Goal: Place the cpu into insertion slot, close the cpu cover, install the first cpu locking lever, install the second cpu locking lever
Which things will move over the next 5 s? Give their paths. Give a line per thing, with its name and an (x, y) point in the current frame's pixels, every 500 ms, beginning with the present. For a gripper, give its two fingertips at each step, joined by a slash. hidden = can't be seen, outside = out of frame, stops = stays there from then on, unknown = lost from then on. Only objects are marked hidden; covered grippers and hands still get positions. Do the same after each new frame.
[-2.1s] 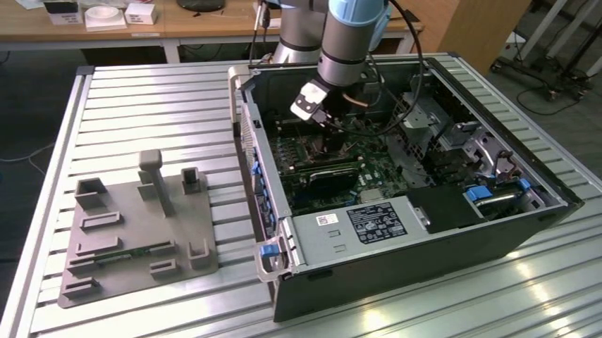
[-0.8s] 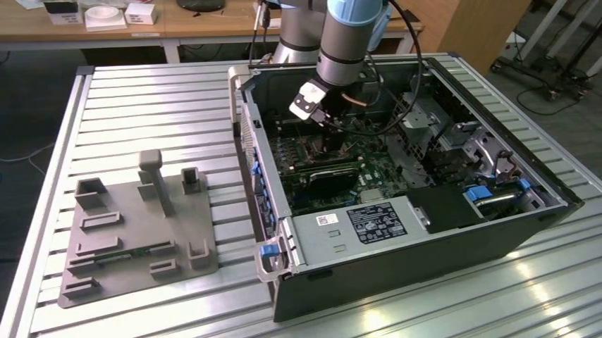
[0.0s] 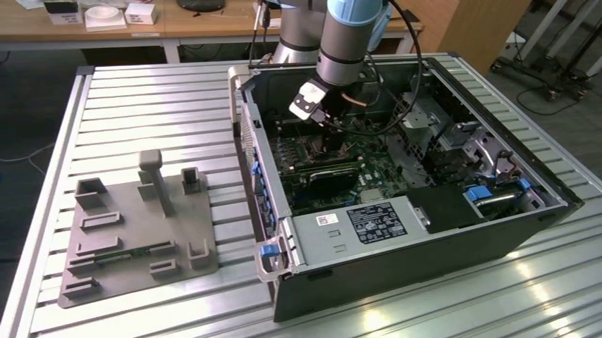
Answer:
gripper: (324, 157)/(315, 136) (325, 157)/(316, 136) (327, 157)/(318, 136) (327, 155)/(318, 134) (328, 151)/(319, 130) (328, 147)/(320, 129) (326, 143)/(322, 133) (325, 141)/(323, 137) stops

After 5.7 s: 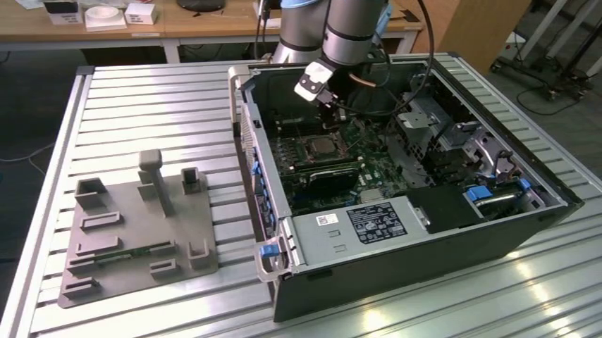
gripper: (324, 136)/(324, 136) (324, 135)/(324, 135) (326, 135)/(326, 135) (330, 135)/(330, 135) (330, 134)/(330, 134) (330, 132)/(330, 132) (333, 132)/(333, 132) (338, 132)/(338, 131) (339, 127)/(339, 127) (341, 120)/(341, 120) (341, 120)/(341, 120)

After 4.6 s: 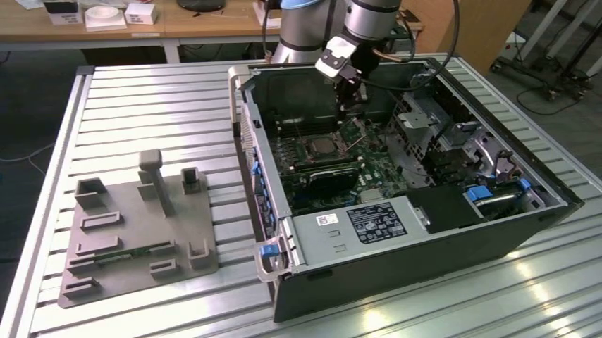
gripper: (341, 120)/(341, 120) (341, 120)/(341, 119) (341, 119)/(341, 119) (341, 119)/(341, 119) (344, 119)/(344, 119) (345, 115)/(345, 115) (349, 114)/(349, 114) (354, 114)/(353, 114) (357, 114)/(357, 114) stops

